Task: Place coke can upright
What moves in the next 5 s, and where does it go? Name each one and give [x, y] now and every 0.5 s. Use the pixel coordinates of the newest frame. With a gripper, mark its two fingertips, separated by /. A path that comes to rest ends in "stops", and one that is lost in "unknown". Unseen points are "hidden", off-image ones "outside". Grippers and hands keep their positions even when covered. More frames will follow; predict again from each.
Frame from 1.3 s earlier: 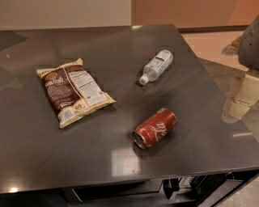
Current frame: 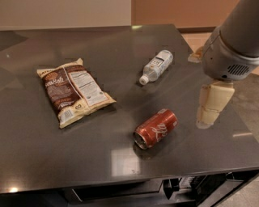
red coke can: [156, 129] [155, 128] [154, 128] [156, 129] [156, 129] [155, 128] [157, 132] [159, 127] [163, 116] [162, 109] [160, 109]
robot gripper: [202, 126]/[190, 59] [189, 136]/[169, 70] [176, 145]/[147, 81] [173, 152]/[138, 92] [173, 158]/[132, 101] [169, 158]/[133, 111] [158, 150]/[138, 125] [159, 143]/[142, 118] [159, 131]/[146, 107] [157, 122]/[148, 97] [155, 119]/[149, 94]

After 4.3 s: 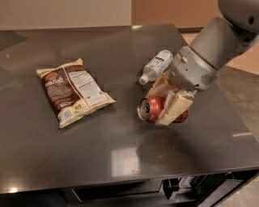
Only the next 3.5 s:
red coke can: [163, 110] [161, 109] [159, 111] [158, 115] [159, 119] [160, 119] [159, 117] [158, 116]
robot gripper: [158, 123]/[148, 99] [156, 120]/[149, 95] [154, 120]/[151, 95] [154, 123]/[154, 97] [156, 126]/[157, 101] [157, 126]/[160, 101] [156, 123]/[160, 100] [155, 121]/[159, 99]

